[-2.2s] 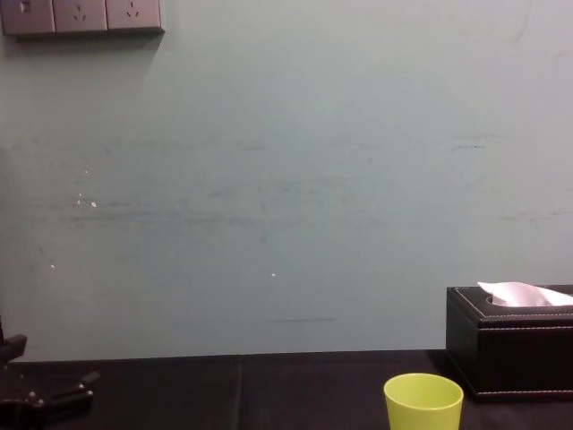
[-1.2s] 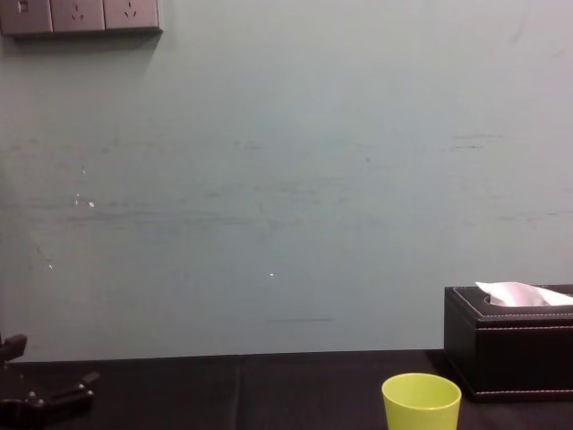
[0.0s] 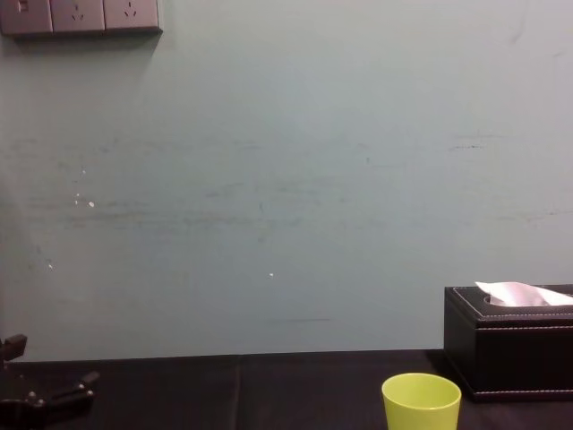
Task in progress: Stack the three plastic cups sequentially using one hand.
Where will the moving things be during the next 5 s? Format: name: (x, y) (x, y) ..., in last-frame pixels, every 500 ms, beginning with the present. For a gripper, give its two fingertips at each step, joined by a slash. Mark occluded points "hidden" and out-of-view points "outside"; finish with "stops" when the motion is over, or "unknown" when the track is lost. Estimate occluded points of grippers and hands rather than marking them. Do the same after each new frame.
purple plastic cup: hidden hidden hidden hidden (563, 421) (553, 374) (500, 307) (450, 314) (434, 324) (427, 330) (424, 340)
right gripper: outside outside outside outside outside (551, 379)/(564, 346) (482, 302)/(519, 276) (432, 309)/(471, 283) (415, 320)/(452, 293) (406, 326)/(442, 300) (404, 336)/(439, 310)

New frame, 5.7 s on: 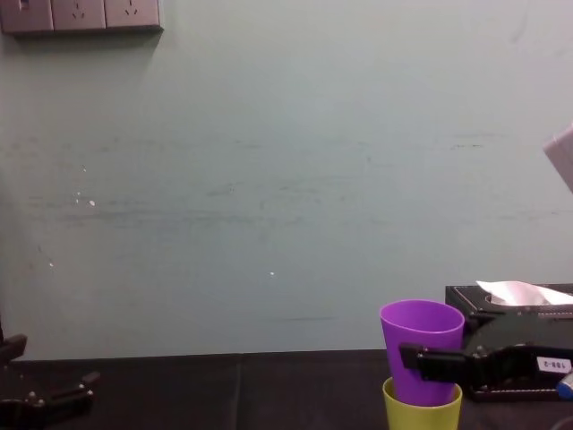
purple plastic cup: (423, 357) (423, 379) (423, 400) (423, 413) stops
right gripper: (403, 356)/(438, 329) (400, 360)/(442, 328) (398, 364)/(447, 327) (407, 364)/(460, 323) (434, 359)/(488, 316) (460, 353)/(516, 309) (508, 391)/(551, 346) (540, 420)/(571, 374) outside outside outside

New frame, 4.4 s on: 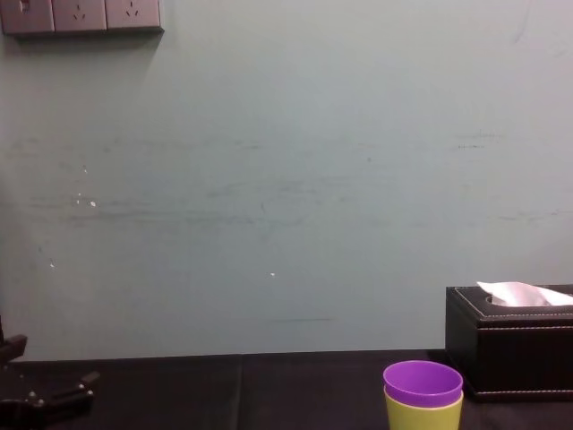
blue plastic cup: hidden hidden hidden hidden hidden hidden hidden hidden hidden (431, 381) (449, 324)
right gripper: outside outside outside outside outside outside outside outside outside (404, 381)/(449, 361) (421, 320)/(466, 294)

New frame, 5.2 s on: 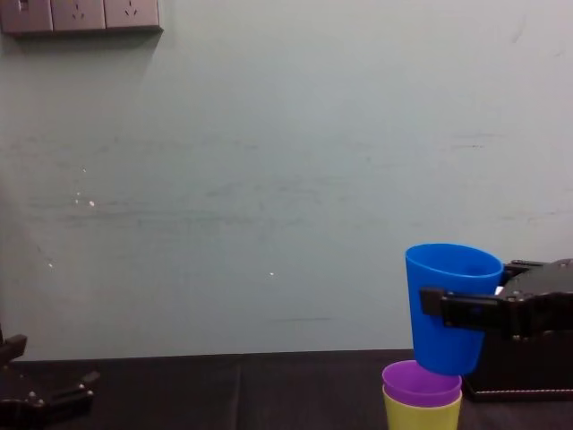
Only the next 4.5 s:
blue plastic cup: (451, 307) (440, 310) (431, 321) (427, 327) (427, 336) (426, 345) (424, 352) (422, 388) (422, 402) (422, 402)
right gripper: (424, 301)/(468, 280) (414, 302)/(456, 285) (404, 313)/(445, 295) (399, 319)/(441, 300) (400, 329)/(440, 309) (398, 339)/(439, 318) (396, 341)/(440, 318) (393, 341)/(448, 315) (437, 342)/(501, 312) (520, 363)/(557, 331)

